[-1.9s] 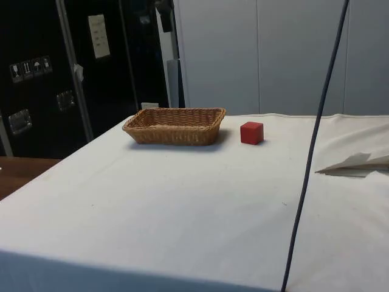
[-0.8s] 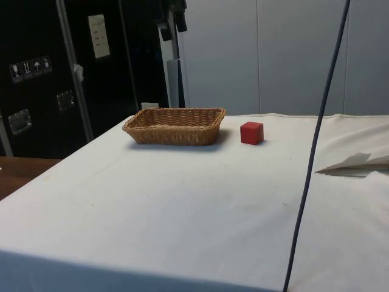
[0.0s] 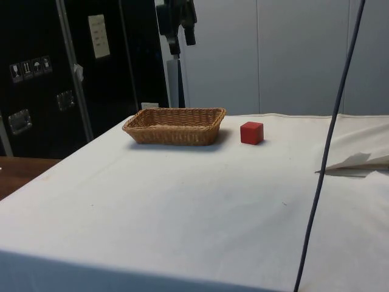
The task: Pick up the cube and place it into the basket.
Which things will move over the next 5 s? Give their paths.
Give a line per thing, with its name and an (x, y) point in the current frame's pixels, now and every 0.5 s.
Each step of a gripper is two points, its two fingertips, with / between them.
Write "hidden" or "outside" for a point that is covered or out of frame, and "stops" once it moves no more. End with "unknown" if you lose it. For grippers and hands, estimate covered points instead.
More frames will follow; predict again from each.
black two-finger gripper: (176, 53)/(191, 44) (183, 58)/(199, 49) (193, 62)/(209, 54) (204, 67)/(219, 59) (215, 72)/(229, 64) (221, 77)/(236, 69) (227, 82)/(243, 73) (233, 86)/(249, 77) (239, 91)/(256, 82) (239, 95)/(256, 86) (241, 99)/(257, 90)

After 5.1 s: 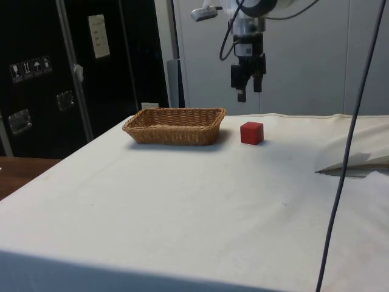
black two-finger gripper: (242, 100)/(258, 91) (241, 106)/(257, 95) (241, 114)/(256, 104) (242, 122)/(257, 111) (243, 125)/(258, 114) (244, 125)/(258, 113) (245, 129)/(259, 118) (247, 133)/(261, 122) (245, 138)/(260, 126) stops

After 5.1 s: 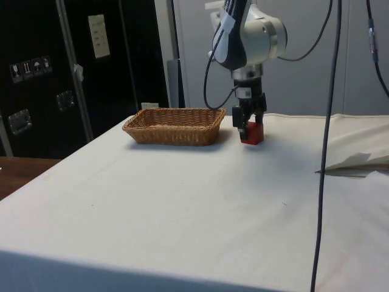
red cube: (252, 133) (252, 132) (250, 127) (246, 118) (243, 110) (242, 99) (241, 87) (240, 76) (237, 65) (234, 56) (224, 54)
black two-finger gripper: (244, 138)/(259, 126) (246, 138)/(256, 129) (243, 133)/(254, 124) (239, 124)/(250, 115) (237, 115)/(248, 106) (236, 104)/(246, 96) (235, 92)/(245, 85) (235, 81)/(244, 74) (232, 70)/(241, 64) (229, 61)/(238, 55) (219, 59)/(228, 53)

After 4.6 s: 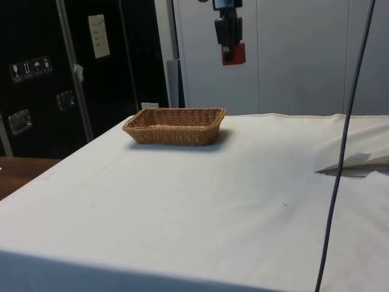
red cube: (233, 54) (222, 54) (211, 54) (201, 54) (190, 56) (179, 58) (174, 63) (170, 69) (168, 77) (168, 86) (169, 93)
black two-finger gripper: (229, 59)/(237, 53) (217, 59)/(226, 53) (206, 59)/(215, 52) (195, 59)/(204, 53) (183, 60)/(194, 54) (172, 63)/(183, 57) (167, 69)/(178, 62) (163, 74)/(175, 67) (161, 82)/(173, 75) (161, 91)/(173, 83) (162, 98)/(174, 90)

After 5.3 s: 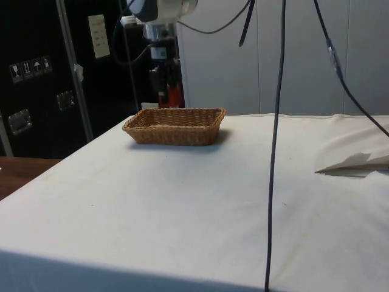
red cube: (170, 97) (172, 101) (171, 107) (172, 113) (172, 118) (172, 122) stops
black two-finger gripper: (163, 102)/(175, 94) (165, 107)/(176, 98) (165, 112)/(176, 103) (165, 118)/(176, 109) (165, 124)/(176, 115) (164, 127)/(177, 117) (162, 128)/(177, 116) (159, 120)/(176, 109) (157, 111)/(174, 100) (154, 102)/(172, 92) (153, 86)/(172, 78)

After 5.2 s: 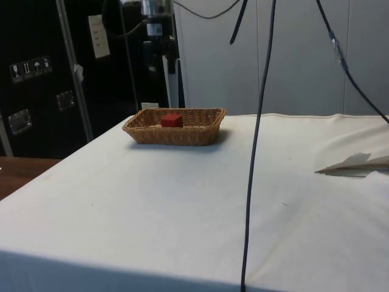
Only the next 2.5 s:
black two-finger gripper: (153, 80)/(171, 72) (153, 64)/(171, 59) (150, 55)/(168, 50) (147, 49)/(164, 46) (144, 50)/(160, 47) (142, 50)/(158, 47)

